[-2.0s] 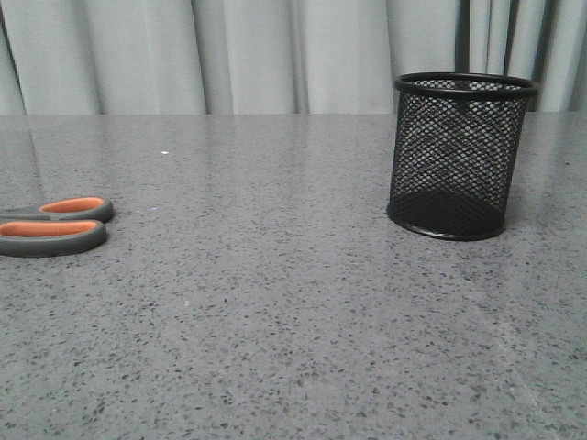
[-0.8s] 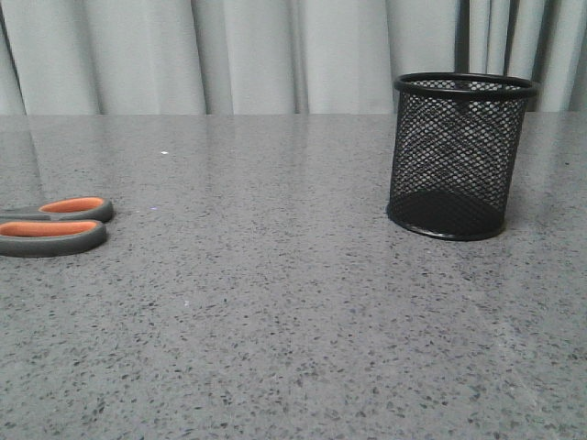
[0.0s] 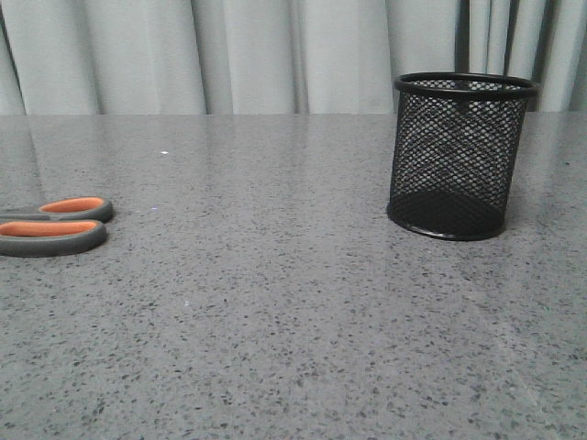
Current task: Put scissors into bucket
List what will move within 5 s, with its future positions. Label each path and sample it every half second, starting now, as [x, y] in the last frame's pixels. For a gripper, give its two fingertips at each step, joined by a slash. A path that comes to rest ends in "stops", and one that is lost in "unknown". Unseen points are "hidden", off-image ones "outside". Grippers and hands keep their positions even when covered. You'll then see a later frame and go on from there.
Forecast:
gray and orange scissors: [51, 226] [51, 226] [51, 226] [51, 226] [51, 226] [51, 226] [51, 226] [51, 226] [51, 226] [57, 225] [81, 73]
robot's left gripper: outside outside outside outside outside outside outside outside outside outside [1, 75]/outside

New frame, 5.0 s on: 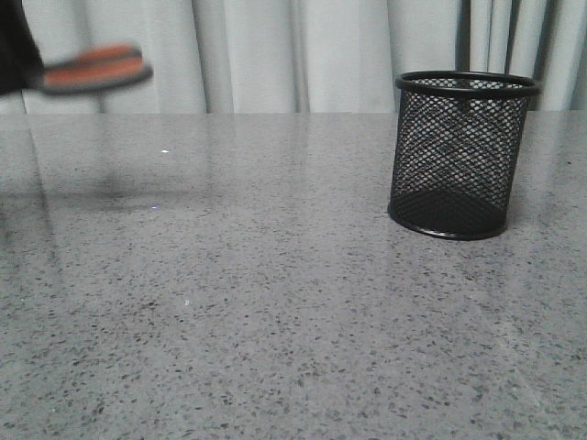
gray and orange scissors: [81, 73] hidden hidden hidden hidden hidden [481, 31] [514, 41] [516, 67] [506, 82] [505, 86]
robot's left gripper: [1, 75]/outside outside outside outside outside outside outside stops

